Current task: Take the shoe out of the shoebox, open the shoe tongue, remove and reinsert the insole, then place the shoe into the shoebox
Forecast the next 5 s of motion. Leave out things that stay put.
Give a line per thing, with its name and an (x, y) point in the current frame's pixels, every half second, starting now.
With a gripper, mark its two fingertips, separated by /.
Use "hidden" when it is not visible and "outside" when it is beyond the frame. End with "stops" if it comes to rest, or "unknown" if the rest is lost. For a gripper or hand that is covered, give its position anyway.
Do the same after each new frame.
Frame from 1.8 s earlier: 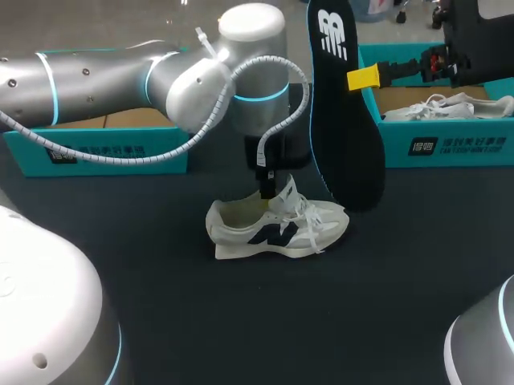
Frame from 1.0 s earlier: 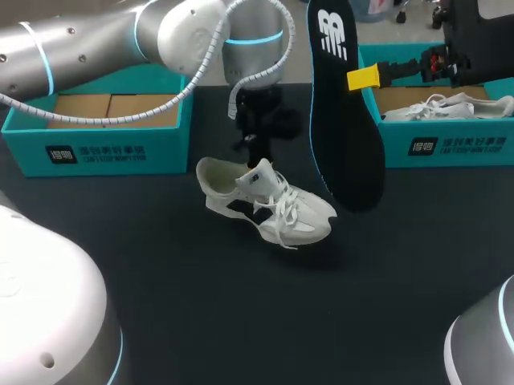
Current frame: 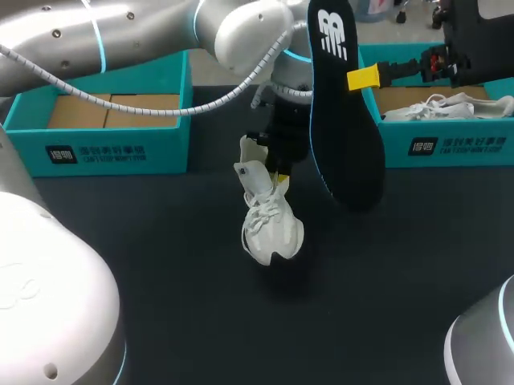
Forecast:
white sneaker: (268, 205) (260, 205) (262, 207) (265, 210) (271, 215) (277, 218) stops
black and blue insole: (342, 103) (342, 103) (342, 103) (342, 103) (342, 103) (342, 103) (342, 103) (342, 103) (342, 103) (347, 91) (344, 77)
robot's left gripper: (274, 184)/(271, 183) (275, 187)/(273, 186) (276, 192)/(274, 191) (274, 195)/(272, 194) (278, 203)/(276, 202) (291, 198)/(274, 191) (289, 172)/(249, 164) (264, 148)/(223, 145) (256, 140)/(215, 137) (261, 114)/(222, 128) (261, 87)/(228, 111)
robot's right gripper: (349, 83)/(349, 83) (349, 83)/(349, 83) (349, 83)/(349, 83) (349, 83)/(349, 83) (349, 83)/(349, 83) (349, 83)/(349, 83) (349, 83)/(349, 83) (349, 83)/(349, 83) (349, 83)/(349, 83) (356, 63)/(356, 63) (360, 35)/(360, 35)

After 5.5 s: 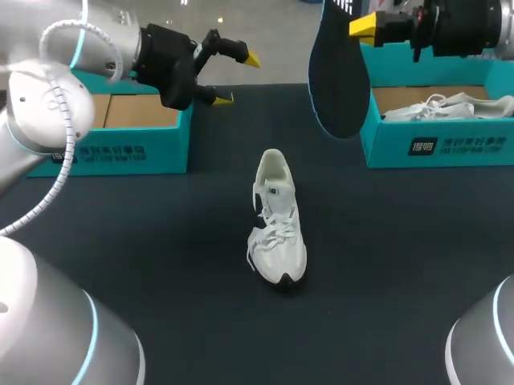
black and blue insole: (340, 63) (321, 66) (302, 70) (292, 73) (285, 75) (278, 78) (270, 79) (268, 79) (266, 79) (259, 79) (251, 79)
robot's left gripper: (257, 66)/(233, 97) (259, 55)/(244, 90) (268, 55)/(263, 89) (277, 61)/(276, 92) (281, 78)/(281, 83) (276, 79)/(276, 81) (267, 77)/(267, 80) (266, 81)/(266, 83) (263, 75)/(263, 78) (252, 81)/(252, 84) (247, 83)/(247, 86)
robot's right gripper: (349, 31)/(349, 32) (339, 38)/(339, 39) (309, 43)/(309, 44) (292, 50)/(292, 50) (290, 55)/(290, 56) (301, 48)/(306, 70) (337, 55)/(339, 92) (347, 57)/(348, 94) stops

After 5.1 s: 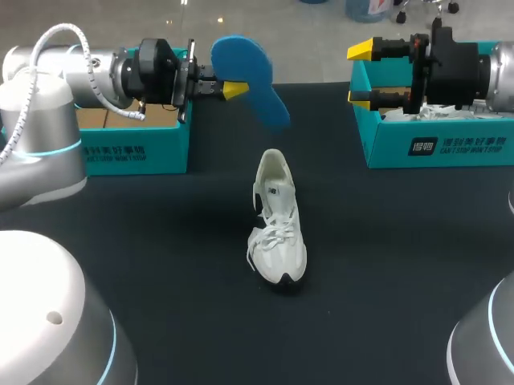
black and blue insole: (250, 79) (259, 79) (260, 82) (264, 99) (268, 115) (267, 122) (271, 120) (275, 117) (279, 113) stops
robot's left gripper: (247, 82)/(247, 85) (254, 80)/(254, 82) (257, 80)/(256, 81) (261, 90)/(261, 90) (261, 101)/(261, 99) (261, 107)/(260, 105) (266, 107)/(265, 105) (269, 102)/(268, 100) (272, 97)/(271, 95) stops
robot's right gripper: (347, 57)/(348, 94) (347, 57)/(348, 94) (347, 57)/(348, 94) (347, 57)/(348, 94) (347, 57)/(348, 94) (340, 47)/(348, 82) (317, 26)/(345, 53) (290, 44)/(335, 60) (274, 61)/(328, 66) stops

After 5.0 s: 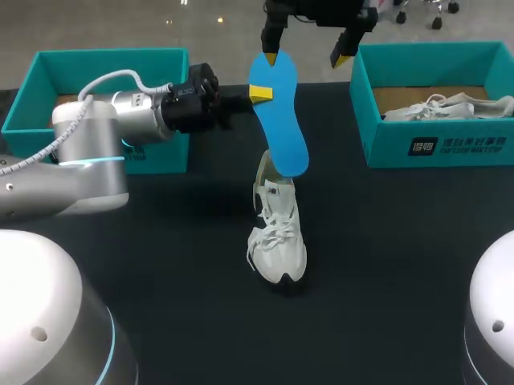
robot's left gripper: (272, 97)/(272, 95) (272, 97)/(271, 95) (272, 100)/(272, 98) (263, 101)/(263, 98) stops
robot's right gripper: (272, 61)/(327, 63) (256, 66)/(312, 67) (230, 76)/(286, 71) (227, 75)/(283, 70) (224, 79)/(279, 72) (215, 72)/(271, 70) (243, 65)/(297, 72) (282, 58)/(328, 69) (284, 57)/(323, 74) (299, 70)/(326, 94) (320, 75)/(333, 105)

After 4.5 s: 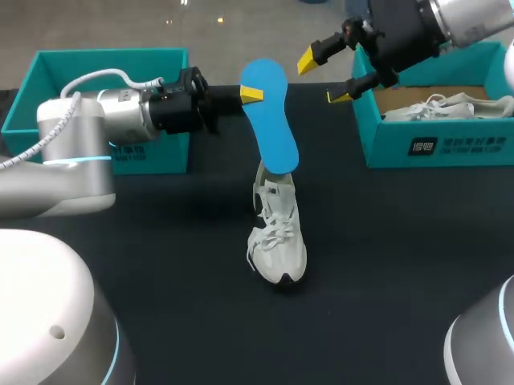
black and blue insole: (269, 115) (269, 115) (269, 115) (269, 115) (265, 108) (264, 102) (263, 93) (259, 74) (259, 71) stops
robot's left gripper: (262, 99)/(262, 97) (262, 99)/(262, 97) (262, 99)/(262, 97) (262, 99)/(262, 97) (261, 97)/(261, 96) (258, 91)/(258, 90) (258, 90)/(258, 90) (256, 77)/(255, 79) (257, 76)/(256, 79) (256, 76)/(256, 79) (249, 70)/(249, 74)
robot's right gripper: (299, 70)/(326, 94) (320, 75)/(333, 105) (326, 82)/(333, 113) (324, 88)/(332, 121) stops

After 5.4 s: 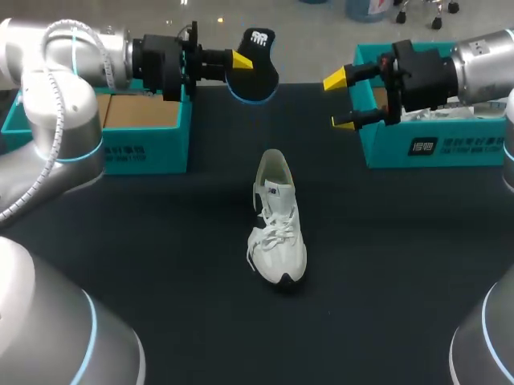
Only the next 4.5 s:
black and blue insole: (254, 68) (259, 71) (265, 75) (273, 76) (275, 76) (275, 77) (277, 78) (280, 77) stops
robot's left gripper: (251, 67)/(250, 70) (252, 73)/(252, 76) (261, 76)/(261, 78) (270, 76)/(270, 79) (274, 77)/(274, 80) (273, 76)/(273, 78) (266, 71)/(265, 91) (232, 79)/(227, 108) (196, 75)/(188, 99) (176, 72)/(167, 96)
robot's right gripper: (324, 88)/(332, 120) (324, 88)/(332, 120) (315, 74)/(327, 107) (291, 70)/(300, 96) (278, 76)/(284, 90) (278, 83)/(279, 87) (279, 87)/(279, 88) (283, 84)/(284, 85) stops

